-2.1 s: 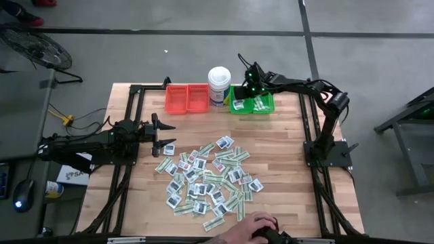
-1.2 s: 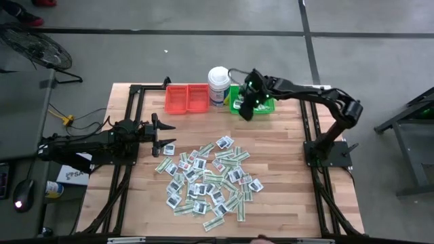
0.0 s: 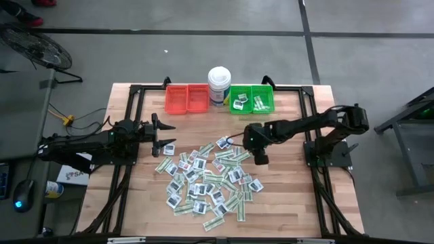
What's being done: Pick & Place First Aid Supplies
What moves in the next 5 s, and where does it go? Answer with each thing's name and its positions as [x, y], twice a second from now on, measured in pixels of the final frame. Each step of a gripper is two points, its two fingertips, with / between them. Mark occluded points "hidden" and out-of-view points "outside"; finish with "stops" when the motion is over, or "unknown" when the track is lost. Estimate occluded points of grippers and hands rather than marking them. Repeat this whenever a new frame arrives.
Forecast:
robot's right gripper: [250, 152]/[249, 146] [250, 156]/[247, 150] [248, 156]/[245, 151] [248, 158]/[245, 153] [248, 158]/[246, 155] [248, 156]/[248, 156] [249, 152]/[249, 152] [245, 152]/[243, 148] [246, 151]/[244, 144] [247, 155]/[246, 150] [247, 152]/[247, 151]

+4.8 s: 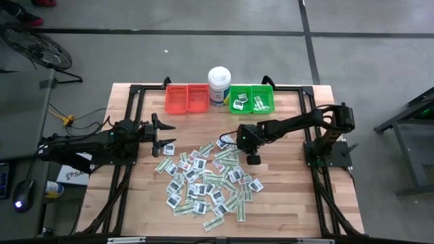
green-white wrapped bandage: [237, 152] [243, 148] [258, 131] [263, 107] hidden hidden hidden [259, 104] stops
robot's right gripper: [247, 152]/[247, 151] [250, 149]/[250, 149] [260, 132]/[260, 131] [267, 111]/[267, 111] [261, 107]/[261, 107] [261, 106]/[263, 106] [258, 105]/[263, 106] [255, 112]/[259, 108] [249, 136]/[252, 133] [242, 148]/[247, 146] [235, 148]/[240, 146]

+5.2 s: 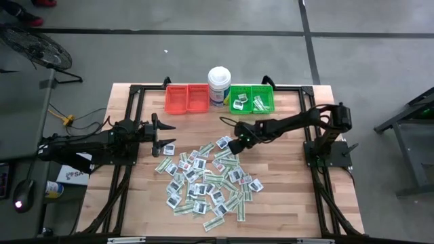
green-white wrapped bandage: [235, 152] [235, 152] [235, 152] [236, 152] [237, 151] [241, 143] [250, 123] [258, 104] [258, 104] [260, 104] hidden
robot's right gripper: [234, 149]/[239, 147] [233, 151]/[238, 149] [235, 150]/[236, 150] [234, 149]/[234, 149] [236, 144]/[236, 144] [242, 136]/[242, 136] [255, 115]/[255, 115] [267, 97]/[267, 97] [266, 94]/[266, 94] [262, 95]/[263, 96] [259, 97]/[263, 98]

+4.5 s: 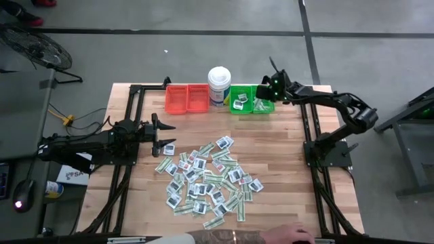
robot's right gripper: [262, 95]/[263, 96] [259, 97]/[263, 98] [250, 104]/[254, 103] [242, 125]/[244, 120] [239, 136]/[239, 131] [234, 138]/[238, 137] [232, 141]/[236, 141] [231, 143]/[235, 143] [229, 142]/[232, 141] stops

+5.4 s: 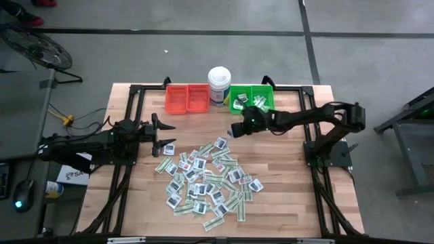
square white-blue wipe packet: [231, 133] [228, 128] [223, 125] [219, 122] [216, 122] [216, 124] [214, 123] [214, 122] [214, 121] [214, 121] [210, 117]
robot's left gripper: [176, 130]/[176, 140] [175, 127]/[176, 138] [174, 122]/[176, 132] [179, 117]/[182, 126] [199, 116]/[200, 127] [211, 117]/[211, 128] [212, 116]/[211, 128] [214, 117]/[213, 127] [214, 122]/[214, 123] [214, 122]/[214, 122] [213, 118]/[213, 118]
robot's right gripper: [233, 130]/[233, 130] [230, 129]/[230, 129] [227, 126]/[227, 126] [224, 123]/[224, 123] [221, 121]/[221, 121] [223, 123]/[223, 123] [221, 121]/[221, 121] [221, 121]/[221, 121] [220, 120]/[220, 120] [220, 119]/[220, 119] [225, 115]/[224, 108]

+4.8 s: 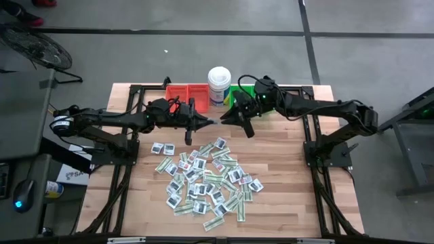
square white-blue wipe packet: [214, 121] [206, 111] [198, 101] [192, 95] [194, 92] [195, 95] [199, 99] stops
robot's left gripper: [214, 121]/[214, 121] [211, 110]/[211, 110] [197, 100]/[197, 100] [190, 94]/[190, 94] [195, 91]/[195, 91] [195, 95]/[196, 95] [197, 97]/[201, 100] [209, 114]/[209, 118] [214, 129]/[213, 133] [209, 128]/[208, 132] [208, 126]/[207, 131]
robot's right gripper: [222, 121]/[221, 118] [233, 105]/[234, 98] [239, 103]/[241, 96] [239, 101]/[242, 94] [240, 100]/[242, 93] [239, 100]/[242, 93] [241, 102]/[244, 95] [241, 125]/[245, 121] [237, 134]/[241, 133] [228, 142]/[233, 142] [222, 143]/[227, 143]

